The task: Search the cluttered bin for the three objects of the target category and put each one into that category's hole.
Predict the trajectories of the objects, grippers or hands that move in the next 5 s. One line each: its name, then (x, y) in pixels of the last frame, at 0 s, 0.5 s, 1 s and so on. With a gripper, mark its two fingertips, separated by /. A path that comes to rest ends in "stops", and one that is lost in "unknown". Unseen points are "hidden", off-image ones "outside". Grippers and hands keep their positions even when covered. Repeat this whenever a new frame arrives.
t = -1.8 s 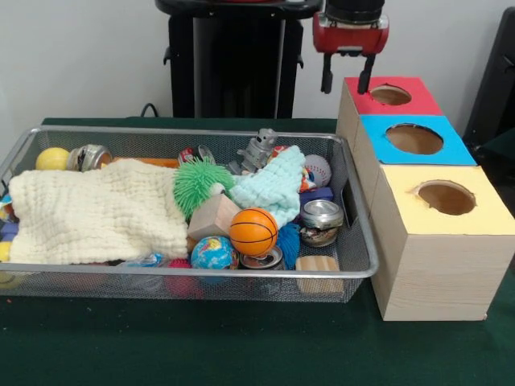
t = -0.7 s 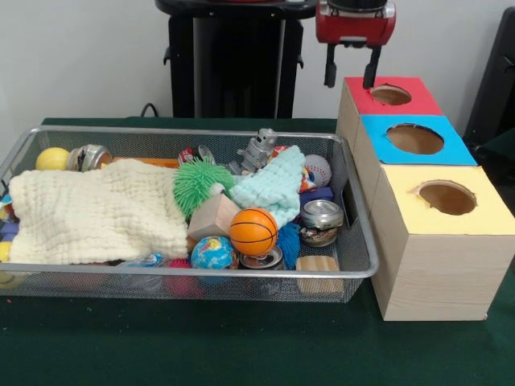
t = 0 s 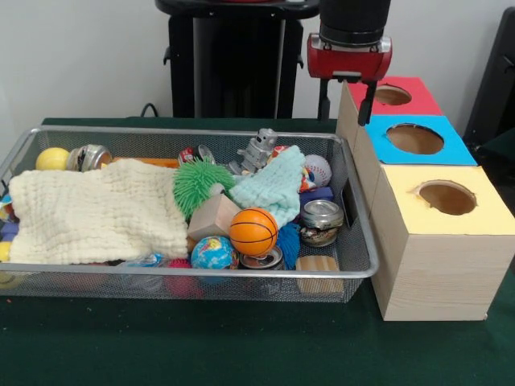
crumpled polka-dot paper: (288, 170) (288, 170) (288, 170) (288, 170) (288, 170) (288, 173) (282, 175) (280, 173) (293, 160) (298, 123) (247, 101)
mint green cloth: (271, 187) (271, 187) (271, 187) (271, 187) (271, 187) (269, 187) (265, 185) (264, 184) (268, 179) (264, 162) (227, 155)
gripper: (354, 122)/(324, 121) (358, 139)/(327, 138) (343, 156)/(312, 154) (298, 160)/(268, 157) (300, 168)/(272, 165) (312, 192)/(285, 190) (303, 201)/(277, 199) (281, 195)/(281, 195) (301, 182)/(301, 182) (306, 131)/(306, 131) (233, 106)/(233, 106)

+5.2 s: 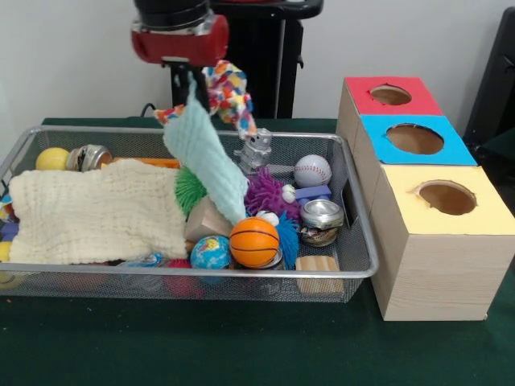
crumpled polka-dot paper: (214, 100) (188, 125) (189, 148) (189, 165) (191, 167) (190, 159) (188, 157) (188, 158) (181, 164) (174, 161) (174, 162)
mint green cloth: (205, 156) (198, 174) (202, 188) (204, 198) (206, 199) (196, 203) stops
gripper: (189, 114)/(189, 114) (144, 144)/(144, 144) (167, 169)/(167, 169) (191, 192)/(161, 192) (198, 191)/(168, 192) (215, 156)/(184, 157) (227, 125)/(195, 126) (232, 128)/(201, 130) (229, 150)/(199, 151) (204, 139)/(176, 140) (199, 125)/(171, 126)

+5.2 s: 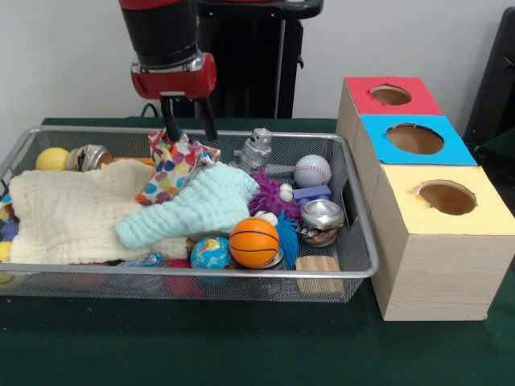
crumpled polka-dot paper: (175, 165) (180, 177) (179, 180) (177, 178) (202, 152) (270, 97) (300, 66) (292, 72) (247, 113) (206, 148) (204, 148)
mint green cloth: (194, 205) (195, 207) (193, 206) (193, 205) (212, 188) (290, 145) (326, 119) (317, 125) (290, 164) (269, 198) (268, 197)
small orange basketball: (254, 242) (254, 242) (254, 242) (254, 242) (258, 242) (267, 236) (258, 229) (253, 227) stops
plain wooden cube: (209, 224) (209, 224) (209, 224) (209, 224) (211, 221) (220, 214) (222, 214) (222, 216) (220, 218) stops
gripper: (203, 139)/(176, 140) (224, 174)/(197, 176) (207, 186)/(205, 186) (206, 188)/(205, 188) (216, 160)/(216, 160) (291, 89)/(291, 89) (333, 47)/(332, 47) (316, 62)/(315, 62) (269, 103)/(265, 102) (271, 118)/(241, 116) (279, 119)/(250, 117)

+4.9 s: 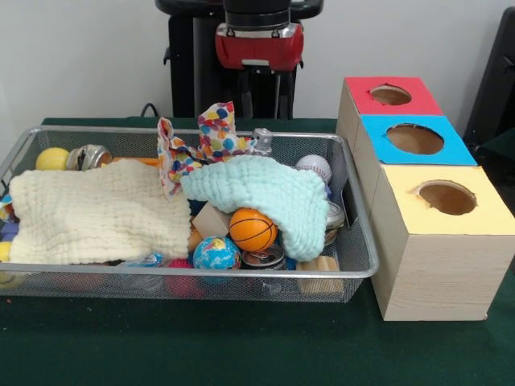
crumpled polka-dot paper: (204, 148) (204, 148) (204, 148) (204, 148) (211, 147) (218, 146) (219, 144) (227, 138) (262, 116) (301, 91) (321, 83)
gripper: (276, 119)/(246, 117) (278, 122)/(249, 121) (242, 133)/(215, 130) (228, 133)/(202, 131) (244, 130)/(217, 130) (268, 149)/(245, 151) (252, 153)/(252, 153) (255, 150)/(255, 150) (289, 94)/(289, 94) (318, 50)/(318, 50) (332, 48)/(332, 48)

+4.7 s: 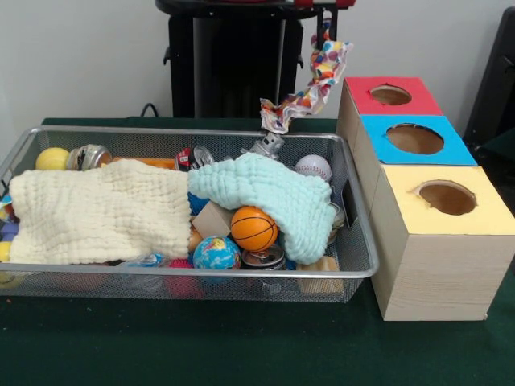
crumpled polka-dot paper: (311, 83) (328, 83) (348, 76) (363, 60) (370, 43) (379, 29) (396, 45) (413, 57) (426, 75) (436, 90) (467, 96)
gripper: (323, 47)/(323, 47) (345, 47)/(345, 47) (366, 38)/(366, 38) (376, 20)/(376, 20) (386, 4)/(386, 4) outside outside outside (453, 17)/(453, 17) (464, 40)/(464, 40) (506, 44)/(506, 44)

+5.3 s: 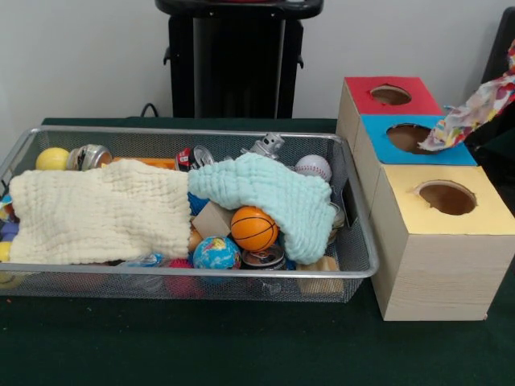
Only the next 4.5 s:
crumpled polka-dot paper: (488, 98) (507, 90) (511, 85) (509, 92) (508, 106) (508, 123) (508, 134) (506, 136) (497, 121) (501, 113)

